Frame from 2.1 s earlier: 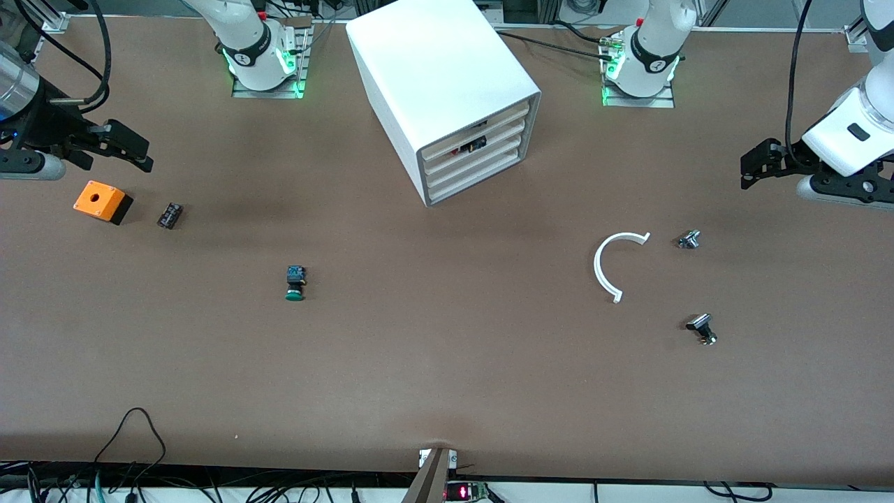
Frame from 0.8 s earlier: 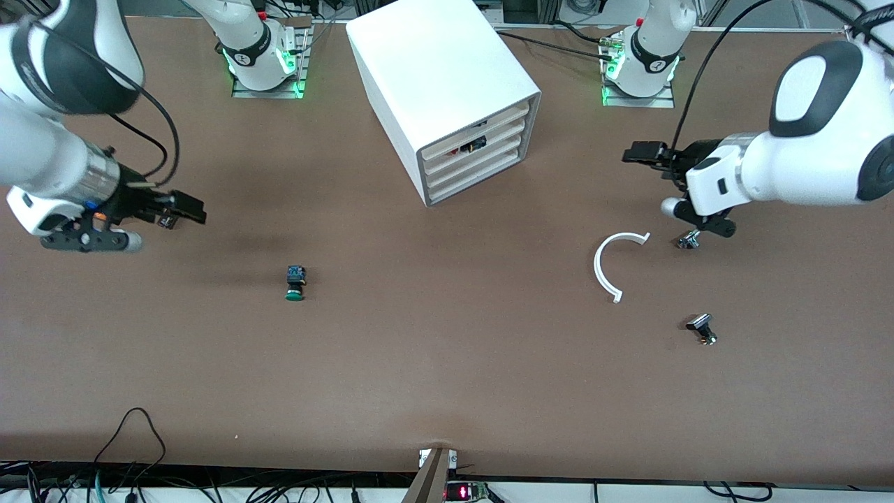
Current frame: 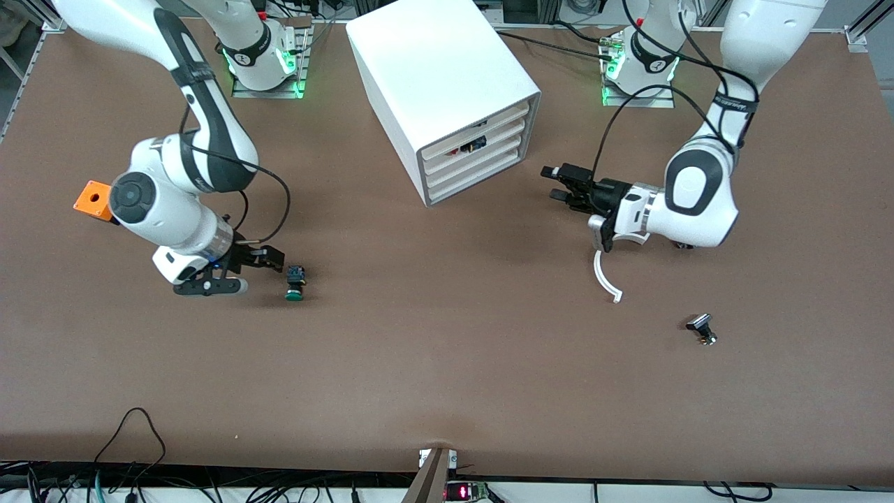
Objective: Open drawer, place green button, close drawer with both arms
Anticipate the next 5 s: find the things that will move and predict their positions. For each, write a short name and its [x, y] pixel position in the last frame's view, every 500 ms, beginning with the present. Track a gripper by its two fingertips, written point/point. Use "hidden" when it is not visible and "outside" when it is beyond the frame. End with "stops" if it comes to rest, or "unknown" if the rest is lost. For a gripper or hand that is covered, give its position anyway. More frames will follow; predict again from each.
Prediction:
green push button: [295, 282] [295, 282] [295, 282] [295, 282] [298, 283] [321, 277] [359, 264] [420, 240] [475, 220] [486, 225] [493, 227]
white drawer: [453, 137] [453, 137] [453, 137] [453, 137] [453, 137] [466, 156] [490, 192] stops
robot's left gripper: [541, 172]/[549, 193] [507, 169]/[512, 187] [497, 166]/[499, 183] [485, 155]/[486, 167] [482, 154]/[482, 159] [493, 175]/[493, 178] [526, 223]/[527, 226] [537, 229]/[543, 242] [581, 225]/[600, 240] [619, 219]/[650, 231] [685, 225]/[730, 237]
robot's right gripper: [240, 270]/[278, 269] [264, 279]/[299, 278] [275, 279]/[308, 277] [288, 280]/[304, 279] [288, 276]/[304, 278] [310, 267]/[324, 276] [361, 251]/[373, 264] [429, 230]/[440, 244] [484, 208]/[492, 222] [499, 213]/[506, 227] [486, 216]/[501, 248]

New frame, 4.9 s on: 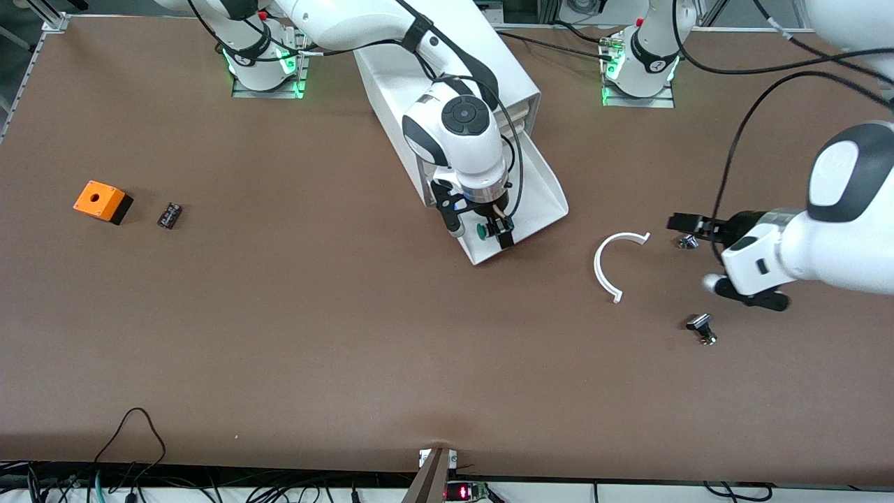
white drawer: [494, 196] [494, 196] [494, 196] [494, 196] [494, 196] [494, 196] [494, 195] [494, 193] [494, 193] [485, 181] [473, 164]
robot's left gripper: [670, 223]/[712, 235] [723, 236]/[775, 246] [717, 243]/[768, 242] [624, 267]/[670, 255] [554, 276]/[592, 263] [521, 257]/[555, 247] [508, 245]/[542, 235] [512, 238]/[546, 228] [522, 250]/[557, 239] [503, 235]/[536, 224] [481, 199]/[515, 190]
robot's right gripper: [491, 215]/[504, 244] [431, 239]/[451, 274] [351, 246]/[384, 275] [278, 252]/[319, 270] [210, 248]/[254, 255] [168, 237]/[214, 237] [145, 228]/[195, 227] [121, 210]/[170, 214] [94, 178]/[149, 181] [89, 168]/[145, 171] [89, 167]/[145, 171]

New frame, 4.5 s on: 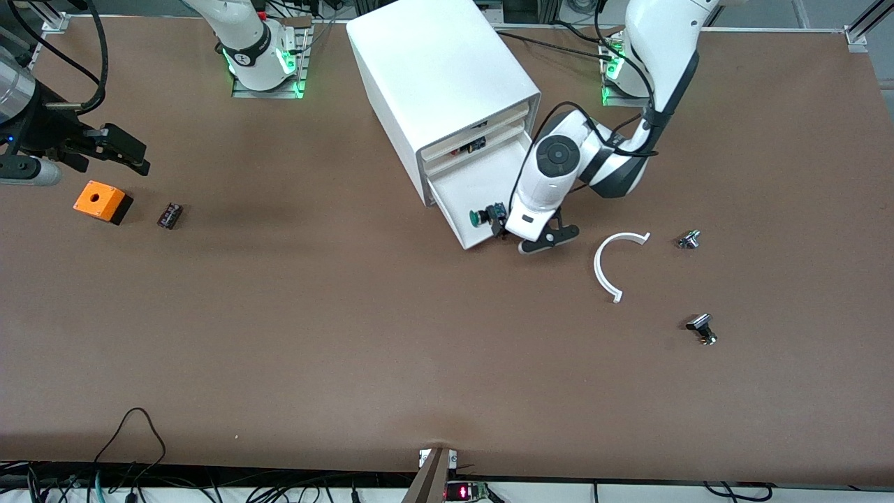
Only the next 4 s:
white drawer: [485, 180] [472, 164] [460, 147] [453, 137] stops
robot's left gripper: [502, 234]/[535, 223] [480, 198]/[514, 189] [467, 176]/[501, 168] [483, 180]/[520, 171] [553, 205]/[599, 201] [648, 202]/[703, 207] [742, 207]/[800, 212] [735, 181]/[793, 188] [731, 175]/[790, 182]

